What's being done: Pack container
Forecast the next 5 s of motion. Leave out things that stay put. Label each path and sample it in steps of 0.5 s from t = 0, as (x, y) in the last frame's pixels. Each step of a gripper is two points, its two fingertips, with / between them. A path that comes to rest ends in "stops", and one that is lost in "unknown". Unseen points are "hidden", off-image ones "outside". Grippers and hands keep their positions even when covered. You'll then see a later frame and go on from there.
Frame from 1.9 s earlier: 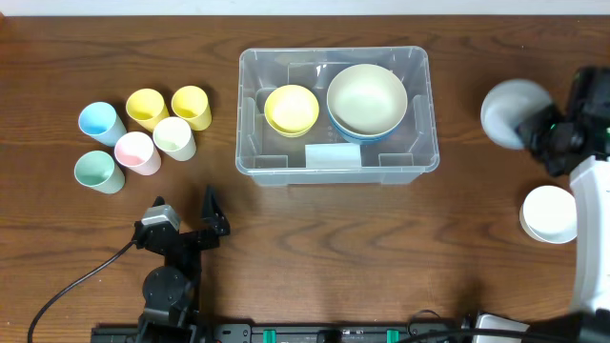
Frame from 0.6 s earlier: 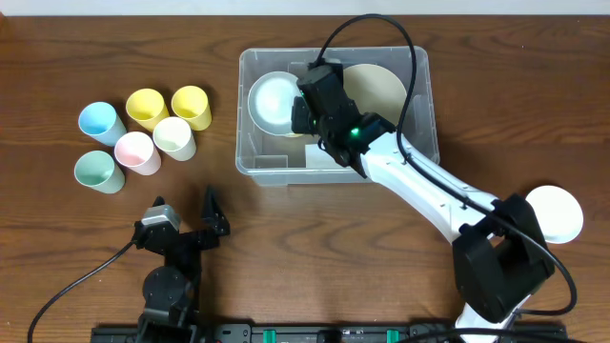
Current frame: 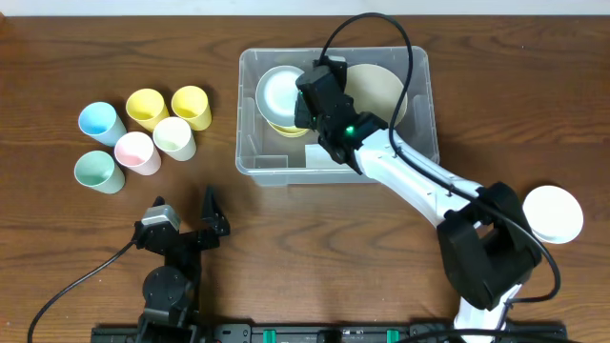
small white bowl: (551, 214) (551, 214) (551, 214) (551, 214) (551, 214) (551, 214) (551, 214) (551, 214) (546, 220) (539, 176) (509, 110)
robot's right gripper: (313, 97)/(313, 97) (298, 98)/(327, 101) (323, 86)/(364, 89) (478, 132)/(519, 168) (543, 165)/(568, 210) (540, 177)/(560, 219) (530, 178)/(550, 217) (525, 194)/(536, 213) (528, 203)/(528, 203) (519, 176)/(519, 176) (478, 86)/(478, 86)

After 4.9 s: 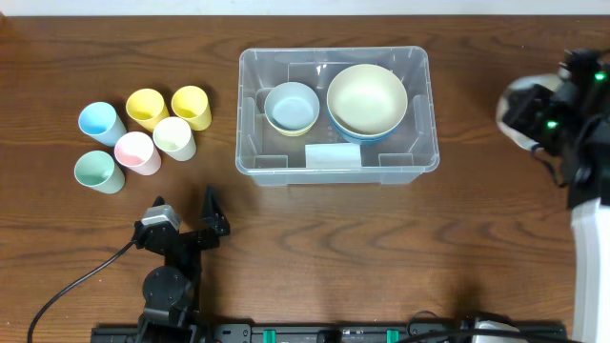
small white bowl: (533, 112) (416, 102) (321, 93) (311, 86) (301, 92) (294, 102) stops
robot's right gripper: (509, 93)/(509, 93) (351, 95)/(351, 95) (291, 104)/(293, 103) (280, 94)/(283, 93) (273, 95)/(277, 93) (255, 101)/(290, 92) (265, 106)/(280, 101) (271, 103)/(276, 102) (274, 109)/(278, 108) (274, 113)/(278, 111) (279, 92)/(290, 89)

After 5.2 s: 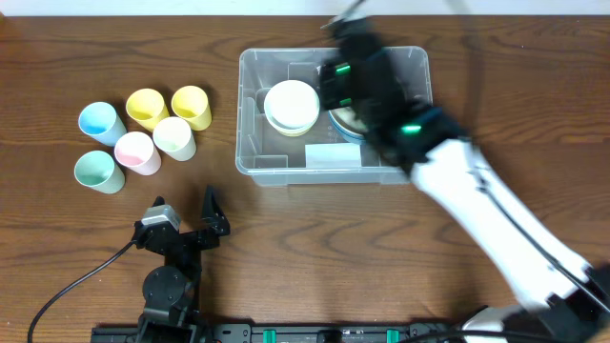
robot's left gripper: (163, 197)/(209, 187) (163, 197)/(209, 187) (163, 197)/(209, 187) (162, 204)/(212, 196) (160, 158)/(218, 149) (166, 139)/(219, 133) (158, 135)/(206, 130) (172, 142)/(214, 142) (186, 142)/(209, 142) (196, 148)/(197, 148) (196, 124)/(197, 124)
robot's right gripper: (325, 60)/(339, 58) (488, 54)/(526, 80) (575, 82)/(605, 130) stops

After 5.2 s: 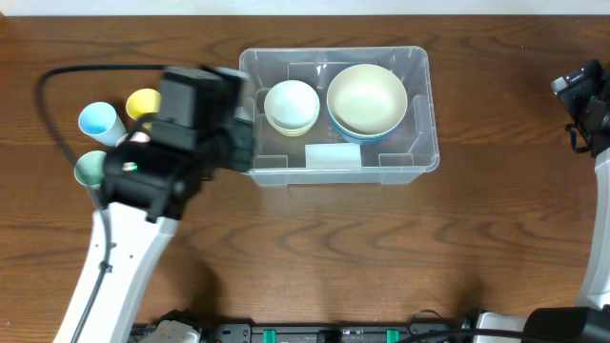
small white bowl: (292, 106) (292, 106) (292, 106) (292, 106) (291, 112) (291, 122) stops
clear plastic bin: (337, 114) (337, 114) (337, 114) (337, 114) (338, 121) (338, 131) stops
large beige bowl: (367, 100) (367, 100) (367, 100) (367, 100) (368, 105) (369, 113) stops
robot's left gripper: (241, 128)/(242, 128) (313, 145)/(314, 146) (323, 146)/(324, 147) (345, 154)/(346, 155) (342, 159)/(344, 161) (334, 149)/(355, 167) (329, 139)/(354, 159) (328, 148)/(329, 149) (319, 152)/(319, 152) (315, 157)/(317, 158) (316, 156)/(331, 168)

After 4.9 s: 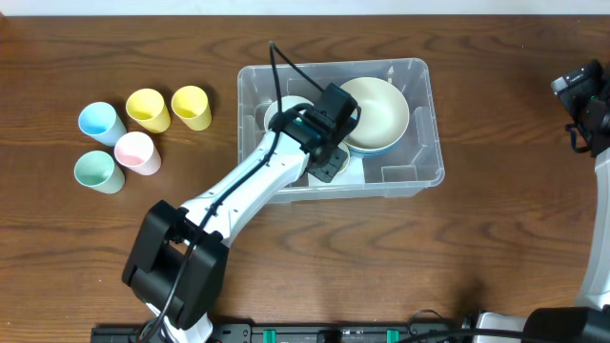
robot's left gripper: (315, 156)/(327, 165) (320, 156)/(336, 172) (325, 156)/(339, 175) (332, 151)/(344, 169) (337, 159)/(347, 173) (338, 166)/(343, 173) (339, 174)/(340, 175) (330, 182)/(330, 183) (328, 175)/(328, 176) (328, 176)/(328, 177) (328, 181)/(328, 182)

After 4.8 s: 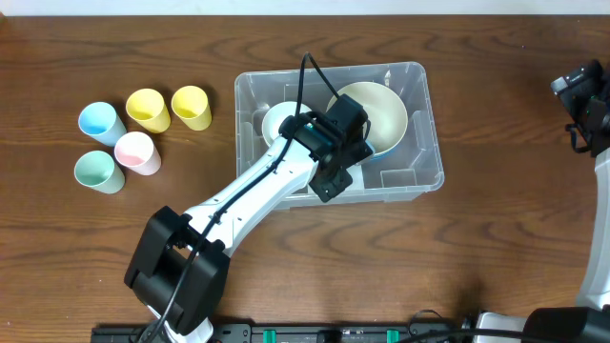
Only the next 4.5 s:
robot's left gripper: (328, 181)/(328, 182) (325, 171)/(336, 187) (322, 166)/(333, 182) (294, 149)/(318, 165) (255, 203)/(283, 207) (264, 221)/(291, 223) (271, 212)/(297, 213) (267, 208)/(295, 211) (190, 160)/(233, 153) (155, 118)/(195, 106)

